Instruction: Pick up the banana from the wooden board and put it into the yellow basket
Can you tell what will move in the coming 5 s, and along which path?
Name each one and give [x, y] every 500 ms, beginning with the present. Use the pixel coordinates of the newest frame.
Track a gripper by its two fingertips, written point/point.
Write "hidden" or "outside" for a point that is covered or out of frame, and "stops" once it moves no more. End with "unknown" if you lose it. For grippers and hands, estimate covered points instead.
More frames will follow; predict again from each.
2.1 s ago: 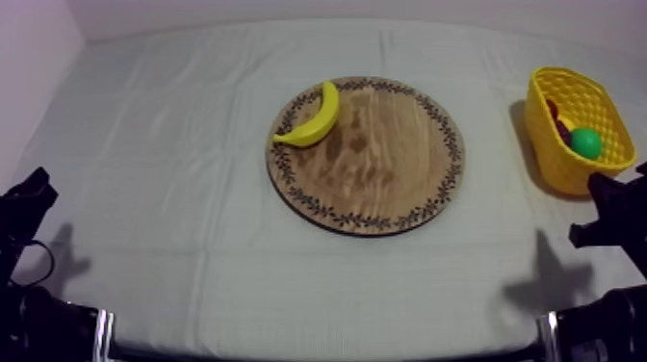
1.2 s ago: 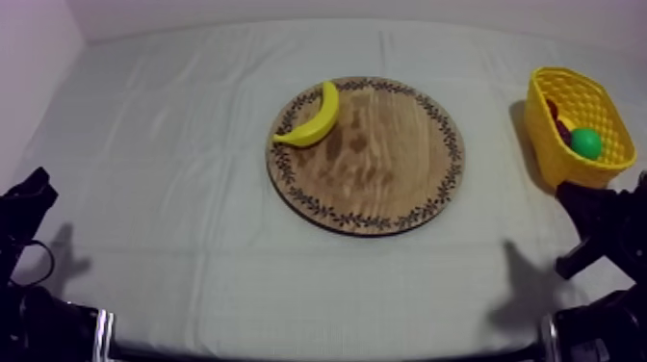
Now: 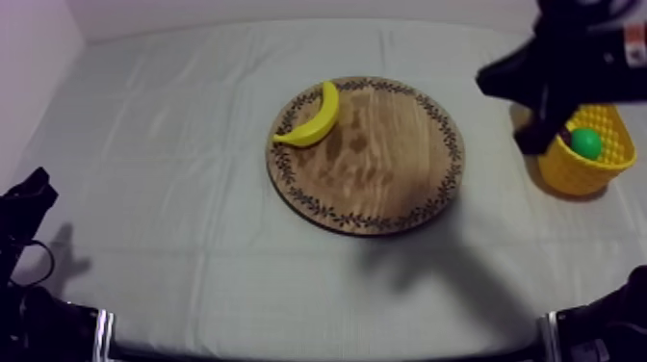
robot's right gripper: [480, 72]/[480, 72] [368, 6]/[368, 6] [308, 9]/[309, 8] outside outside outside/[366, 6] [308, 59]/[376, 73] [303, 97]/[366, 105] [294, 109]/[353, 114] [312, 110]/[338, 112] [319, 100]/[342, 101]

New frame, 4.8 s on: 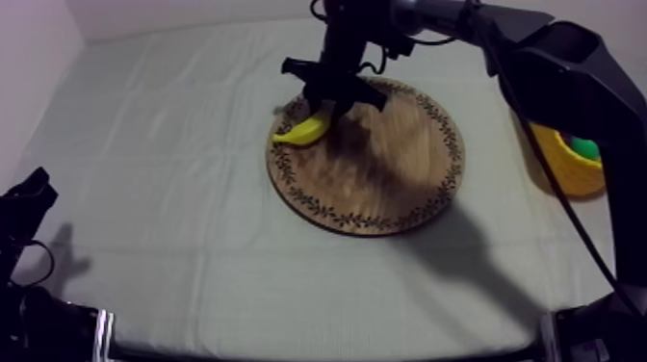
yellow banana: [314, 120] [321, 88] [363, 37] [429, 26] [518, 34] [600, 52] [622, 78] [602, 114] [584, 132] [575, 132] [574, 132]
robot's right gripper: [317, 108]/[340, 110] [322, 71]/[347, 71] [358, 10]/[385, 10] outside outside [599, 22]/[619, 24] [614, 50]/[633, 51] [590, 97]/[610, 97] [566, 115]/[602, 116] [559, 108]/[609, 111] [586, 87]/[626, 94]

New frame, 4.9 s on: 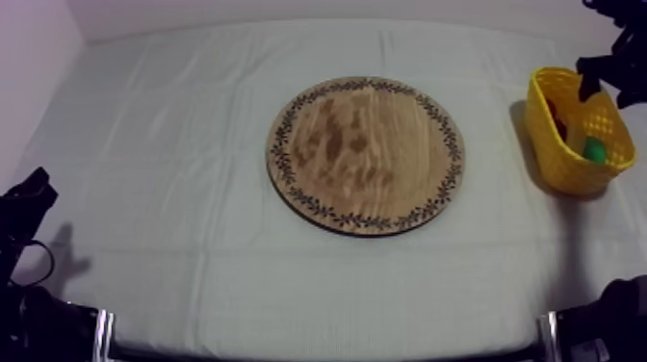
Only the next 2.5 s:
robot's right gripper: [580, 91]/[623, 97] [613, 90]/[637, 94] [625, 123]/[630, 123] [613, 158]/[614, 158] [612, 179]/[612, 179] [604, 178]/[605, 178]

